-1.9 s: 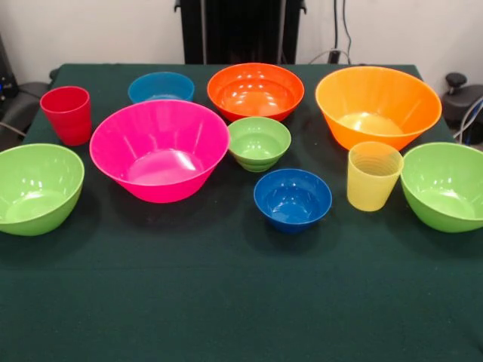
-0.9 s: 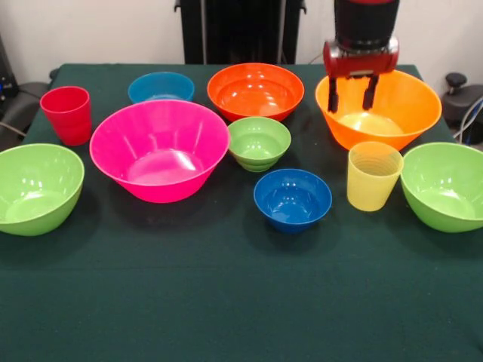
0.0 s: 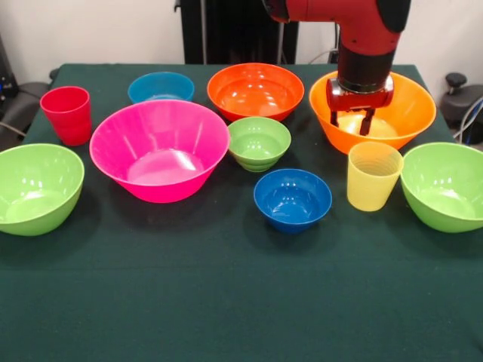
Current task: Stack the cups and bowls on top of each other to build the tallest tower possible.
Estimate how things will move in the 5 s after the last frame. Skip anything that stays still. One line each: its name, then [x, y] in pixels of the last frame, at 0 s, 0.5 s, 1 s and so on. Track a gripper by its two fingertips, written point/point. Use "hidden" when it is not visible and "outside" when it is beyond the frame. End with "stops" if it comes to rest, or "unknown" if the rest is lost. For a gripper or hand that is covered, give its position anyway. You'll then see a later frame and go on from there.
robot gripper: [334, 127]/[364, 135] [335, 129]/[365, 137] [335, 130]/[366, 139] [340, 130]/[374, 134] [339, 134]/[376, 135] [321, 150]/[364, 152] [293, 173]/[338, 175] [298, 182]/[340, 185] [327, 167]/[369, 170] [346, 149]/[387, 152] [345, 147]/[386, 150]

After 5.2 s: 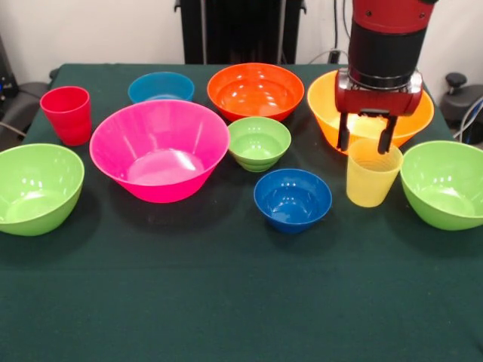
yellow cup: [373, 172] [373, 172] [372, 171] [369, 168] [372, 166] [375, 166] [376, 168] [368, 167] [331, 155] [267, 153] [227, 183]
robot gripper: [342, 150]/[383, 153] [328, 169]/[367, 170] [323, 174]/[363, 170] [325, 172]/[360, 168] [337, 173]/[356, 168] [341, 173]/[357, 169] [342, 177]/[358, 171] [334, 175]/[350, 169] [298, 161]/[314, 156] [238, 155]/[252, 154] [201, 183]/[214, 186]

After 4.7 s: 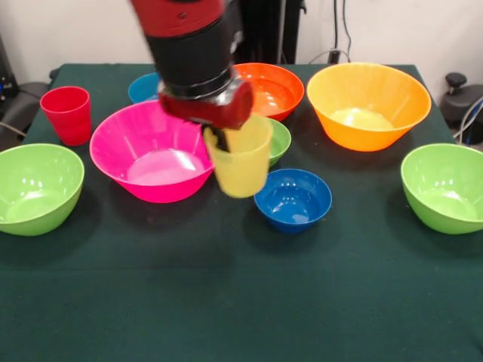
yellow cup: [240, 156] [219, 201] [205, 240] [231, 254] [278, 253] [288, 253] [281, 253] [277, 253] stops
robot gripper: [214, 156]/[226, 157] [192, 201]/[206, 205] [178, 239]/[193, 246] [201, 253]/[216, 259] [243, 258]/[258, 258] [252, 258]/[268, 258] [245, 261]/[261, 259] [241, 262]/[258, 259] [235, 261]/[260, 260] [222, 258]/[263, 260] [222, 257]/[264, 261]

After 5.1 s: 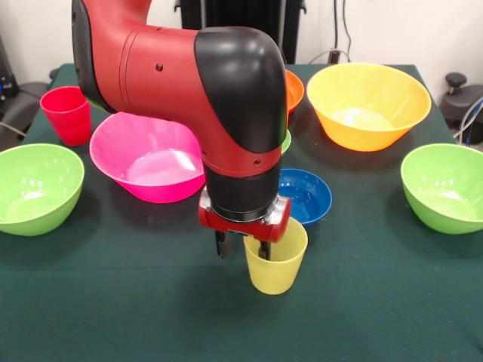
robot gripper: [223, 257]/[264, 262] [220, 246]/[263, 254] [217, 206]/[261, 216] [222, 154]/[266, 162] [240, 94]/[280, 101] [284, 76]/[322, 82] [322, 75]/[359, 79] [315, 76]/[349, 80] [286, 78]/[319, 82] [262, 88]/[295, 94] [261, 103]/[292, 108]

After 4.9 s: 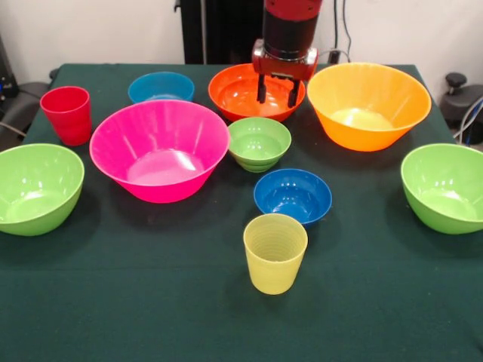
shallow red-orange bowl: [257, 95] [264, 97] stops
robot gripper: [260, 103]/[291, 107] [264, 110]/[294, 112] [266, 105]/[296, 109] [264, 79]/[297, 83] [261, 66]/[294, 70] [255, 102]/[290, 107] [254, 125]/[288, 131] [264, 135]/[299, 140] [275, 141]/[310, 145] [270, 143]/[304, 147] [265, 142]/[297, 146]

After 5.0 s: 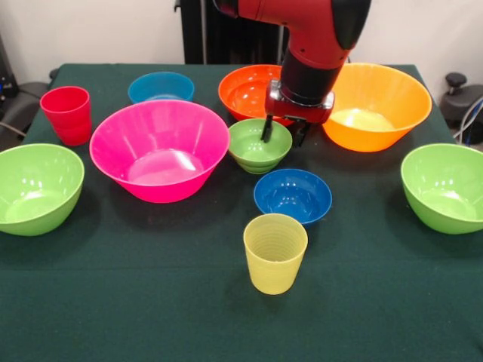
small green bowl: [259, 145] [259, 145] [259, 145] [256, 144] [251, 143] [244, 140] [217, 124] [198, 116] [212, 133] [264, 150] [303, 139]
large pink bowl: [160, 150] [160, 150] [160, 150] [160, 150] [157, 149] [150, 149] [121, 137] [102, 126] stops
red cup: [68, 115] [68, 115] [68, 115] [68, 115] [68, 115] [68, 115] [60, 109] [44, 102] [48, 94] [63, 87] [77, 83]
large green bowl: [30, 189] [30, 189] [30, 189] [30, 189] [30, 189] [30, 189] [19, 188] [10, 185] stops
robot gripper: [265, 142]/[297, 146] [262, 150]/[296, 155] [260, 153]/[294, 158] [265, 153]/[286, 155] [269, 150]/[282, 154] [261, 145]/[275, 150] [235, 128]/[248, 135] [217, 123]/[231, 131] [234, 142]/[247, 151] [286, 161]/[299, 172] [326, 153]/[340, 162]

